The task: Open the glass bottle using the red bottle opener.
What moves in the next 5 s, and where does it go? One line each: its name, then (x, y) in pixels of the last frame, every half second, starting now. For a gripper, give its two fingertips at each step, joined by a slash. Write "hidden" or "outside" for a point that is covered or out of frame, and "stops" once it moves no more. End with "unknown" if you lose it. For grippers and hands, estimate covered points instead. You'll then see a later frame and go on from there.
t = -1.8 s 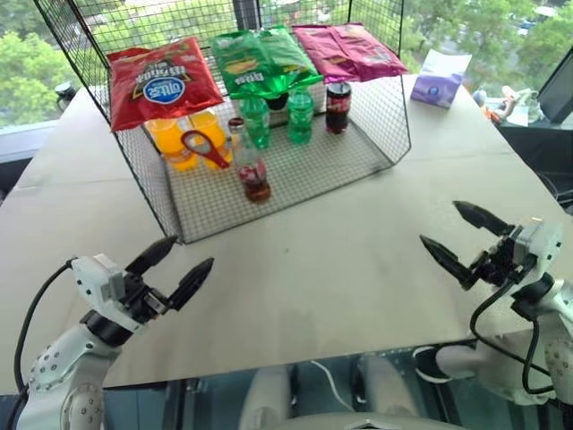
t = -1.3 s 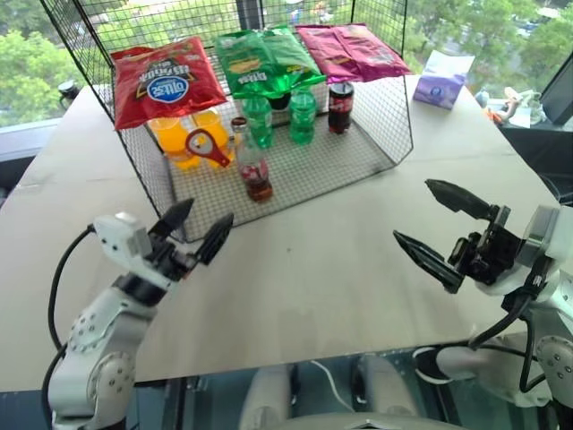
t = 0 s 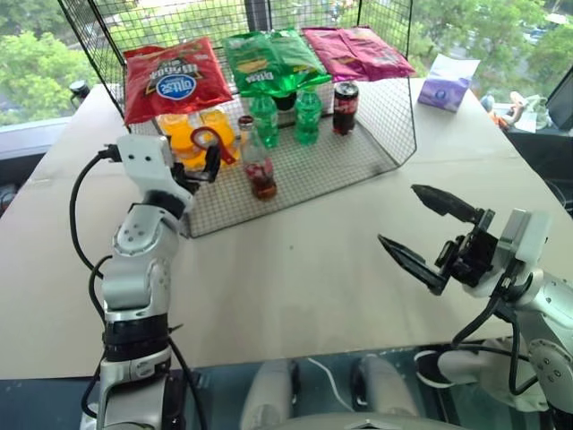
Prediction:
red bottle opener: (212, 145) (210, 145) (210, 145) (210, 144) (210, 143) (208, 144) (207, 146) (222, 166) (261, 201) (299, 211) (308, 220)
left gripper: (172, 142)/(215, 144) (176, 141)/(219, 144) (180, 141)/(224, 145) (183, 142)/(227, 146) (190, 145)/(219, 149) (201, 145)/(208, 148) (201, 148)/(207, 151) (217, 167)/(222, 170) (254, 200)/(258, 205) (291, 208)/(295, 213) (302, 215)/(306, 220)
right gripper: (411, 185)/(378, 235) (412, 188)/(378, 236) (411, 190)/(377, 238) (411, 193)/(377, 239) (412, 192)/(377, 239) (412, 191)/(377, 238) (411, 190)/(377, 237) (404, 195)/(372, 239) (380, 210)/(356, 249) (331, 217)/(322, 248) (317, 224)/(306, 244)

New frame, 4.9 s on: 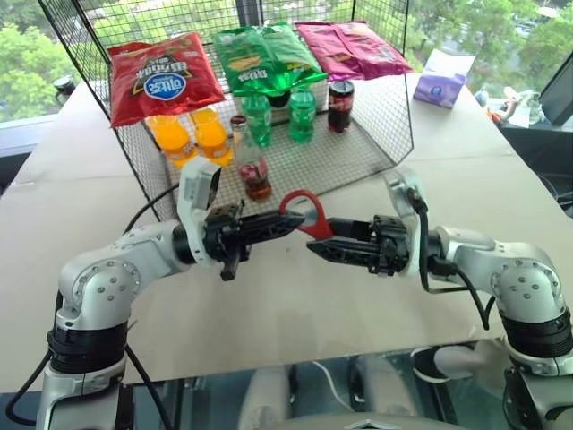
red bottle opener: (308, 219) (310, 227) (333, 211) (343, 204) (351, 208) (361, 212) (384, 202) (403, 176) (388, 166) (377, 158) (375, 157)
glass cola bottle: (252, 164) (252, 164) (256, 163) (258, 162) (261, 162) (273, 170) (318, 199) (338, 192) (340, 192) (343, 192) (346, 195)
red bottle cap: (238, 119) (238, 119) (244, 119) (247, 118) (246, 118) (258, 126) (310, 155) (340, 150) (342, 150) (346, 152) (357, 158)
left gripper: (302, 214)/(305, 219) (304, 220)/(307, 227) (250, 182)/(282, 203) (226, 160)/(264, 174) (238, 155)/(271, 166) (264, 161)/(291, 173) (313, 187)/(336, 209) (332, 179)/(355, 202) (335, 179)/(358, 202) (338, 177)/(362, 202) (344, 170)/(365, 198)
right gripper: (318, 222)/(306, 244) (315, 233)/(307, 244) (335, 220)/(329, 228) (342, 211)/(336, 218) (350, 215)/(345, 221) (360, 219)/(353, 225) (382, 209)/(375, 214) (403, 181)/(395, 185) (392, 169)/(385, 174) (383, 158)/(377, 165) (381, 157)/(376, 164)

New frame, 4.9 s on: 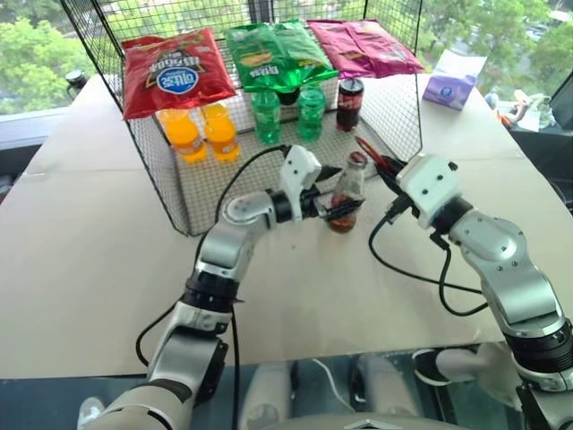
red bottle opener: (375, 157) (375, 157) (374, 156) (366, 164) (361, 165) (359, 162) (361, 159) (372, 169) (388, 188) (390, 212) (389, 222)
left gripper: (343, 168)/(365, 200) (347, 174)/(363, 193) (347, 174)/(363, 193) (345, 174)/(359, 192) (342, 174)/(355, 190) (341, 174)/(355, 190) (343, 174)/(357, 191) (344, 174)/(358, 191) (345, 173)/(360, 191) (345, 172)/(361, 192) (341, 170)/(362, 196)
right gripper: (381, 157)/(376, 164) (381, 156)/(376, 163) (381, 154)/(374, 162) (375, 161)/(369, 169) (371, 161)/(364, 169) (369, 157)/(364, 165) (372, 152)/(368, 160) (380, 165)/(376, 173) (393, 191)/(387, 196) (396, 213)/(386, 218) (412, 200)/(386, 209)

